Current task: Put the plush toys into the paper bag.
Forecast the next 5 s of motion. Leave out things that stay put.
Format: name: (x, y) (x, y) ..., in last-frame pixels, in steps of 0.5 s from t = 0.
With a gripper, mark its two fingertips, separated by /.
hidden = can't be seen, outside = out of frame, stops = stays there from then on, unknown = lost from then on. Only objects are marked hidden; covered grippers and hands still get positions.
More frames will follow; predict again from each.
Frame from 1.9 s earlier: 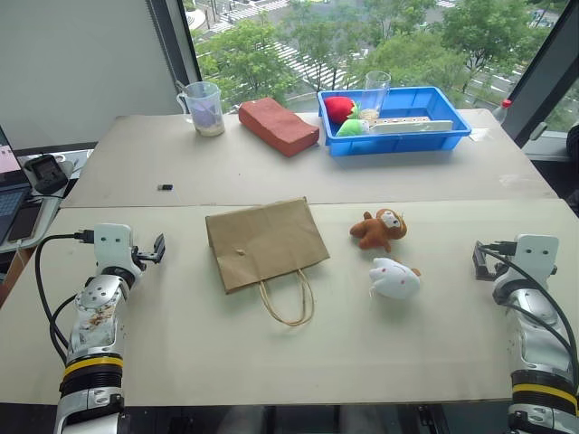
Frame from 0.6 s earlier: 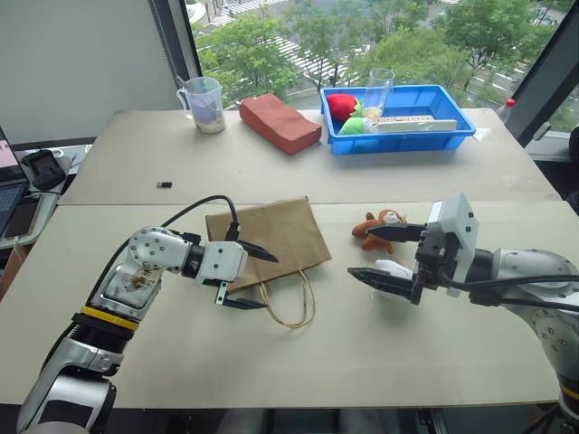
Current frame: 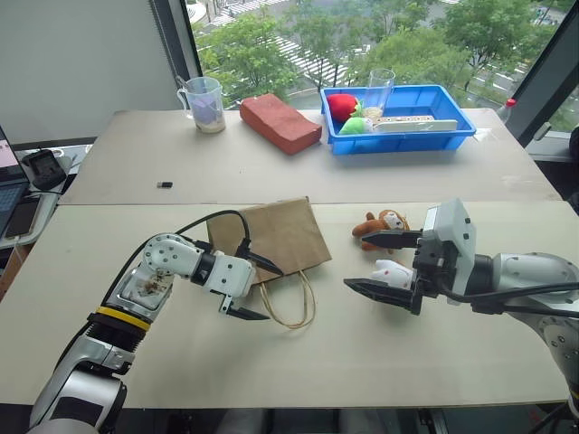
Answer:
brown paper bag: (268, 244) (268, 244) (271, 241) (271, 241) (271, 241) (271, 241) (271, 241) (267, 240) (260, 237) (256, 237) (255, 238)
left gripper: (284, 275)/(271, 318) (286, 274)/(273, 316) (295, 270)/(282, 315) (301, 269)/(289, 313) (303, 275)/(288, 316) (309, 288)/(289, 331) (311, 307)/(295, 335) (307, 304)/(301, 315) (306, 281)/(305, 289) (305, 268)/(308, 275) (307, 267)/(310, 274)
right gripper: (360, 238)/(343, 280) (360, 238)/(343, 280) (360, 236)/(343, 278) (359, 235)/(342, 278) (360, 232)/(342, 275) (358, 237)/(341, 279) (359, 271)/(349, 319) (357, 277)/(347, 325) (353, 274)/(342, 320) (340, 270)/(327, 314) (316, 258)/(304, 287)

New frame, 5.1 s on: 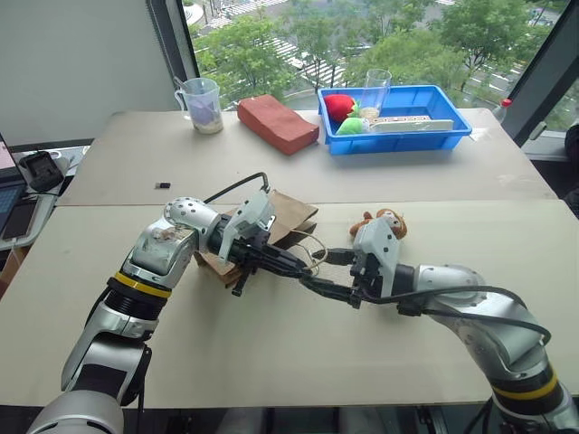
brown paper bag: (255, 238) (252, 238) (245, 234) (252, 239) (249, 231) (248, 232) (246, 235) (244, 198) (237, 183) (231, 210) (233, 214)
white plush toy: hidden hidden (391, 277) (391, 277) (391, 277) (390, 276) (385, 275) (379, 273) stops
brown monkey plush toy: (380, 231) (380, 231) (375, 229) (375, 229) (375, 229) (374, 228) (369, 227) stops
left gripper: (308, 267)/(310, 274) (309, 253)/(312, 259) (308, 205)/(309, 211) (290, 187)/(292, 192) (295, 212)/(298, 218) (300, 208)/(303, 214) (299, 188)/(301, 193) (280, 91)/(282, 96) (252, 31)/(254, 35) (273, 137)/(276, 143) (277, 163)/(280, 169)
right gripper: (311, 255)/(299, 280) (299, 259)/(296, 265) (300, 277)/(298, 281) (315, 292)/(313, 297) (324, 259)/(311, 297) (300, 243)/(289, 255) (266, 250)/(261, 256) (264, 232)/(259, 239) (266, 230)/(260, 236) (272, 219)/(266, 226) (310, 223)/(298, 236)

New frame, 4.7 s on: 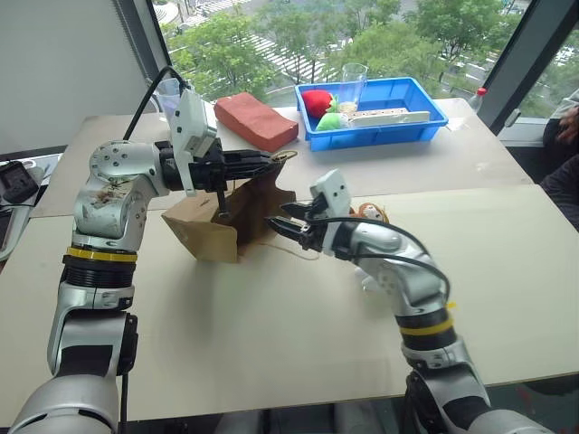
brown paper bag: (231, 215) (234, 214) (238, 212) (236, 217) (236, 221) (237, 221) (239, 221) (237, 222) (238, 224) (237, 227) (235, 229)
white plush toy: (379, 273) (382, 273) (385, 274) (332, 237) (266, 222) (247, 225) (244, 231) (242, 233) (243, 234) (245, 237) (246, 239)
brown monkey plush toy: (363, 225) (368, 226) (373, 227) (371, 226) (371, 226) (371, 226) (366, 225) (355, 222) (305, 225) (271, 226) (267, 223)
left gripper: (278, 158)/(280, 165) (277, 166)/(279, 172) (275, 174)/(278, 179) (280, 171)/(282, 177) (288, 165)/(291, 170) (289, 164)/(291, 169) (286, 170)/(288, 176) (284, 177)/(287, 183) (288, 178)/(291, 184) (292, 180)/(295, 185) (295, 182)/(297, 189)
right gripper: (280, 206)/(265, 220) (330, 235)/(319, 247) (381, 264)/(374, 274) (343, 234)/(338, 242) (273, 216)/(263, 227) (285, 205)/(264, 224) (353, 202)/(329, 223) (373, 215)/(361, 226) (324, 219)/(319, 225) (297, 219)/(286, 228) (303, 214)/(283, 229)

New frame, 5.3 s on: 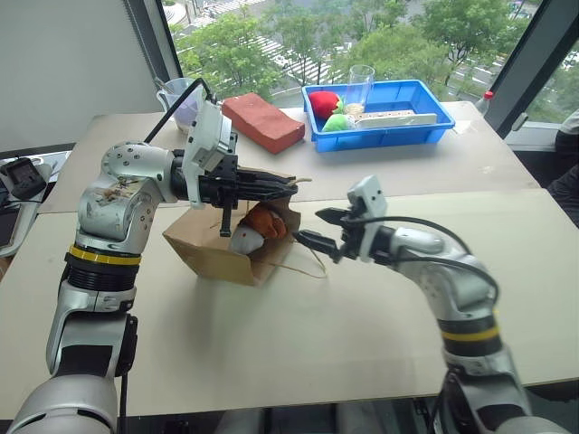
brown paper bag: (234, 231) (236, 231) (244, 228) (286, 217) (278, 228) (276, 227) (283, 229) (290, 231) (295, 230) (299, 230) (326, 258)
white plush toy: (246, 241) (246, 241) (256, 235) (292, 229) (280, 240) (275, 241) hidden hidden hidden hidden hidden
brown monkey plush toy: (266, 222) (266, 222) (274, 216) (299, 211) hidden hidden hidden hidden hidden hidden hidden
left gripper: (296, 184)/(299, 190) (295, 183)/(298, 189) (295, 175)/(298, 181) (323, 116)/(325, 121) (299, 154)/(303, 168) (277, 160)/(284, 189) (266, 195)/(281, 228) (256, 231)/(277, 267) (262, 231)/(286, 251) (273, 238)/(279, 240) (286, 252)/(291, 256)
right gripper: (315, 212)/(292, 234) (305, 259)/(291, 286) (313, 245)/(310, 249) (329, 203)/(325, 208) (303, 207)/(298, 216) (299, 202)/(294, 219) (318, 210)/(314, 245) (336, 219)/(333, 270) (308, 185)/(300, 242) (317, 168)/(307, 226) (393, 141)/(393, 197)

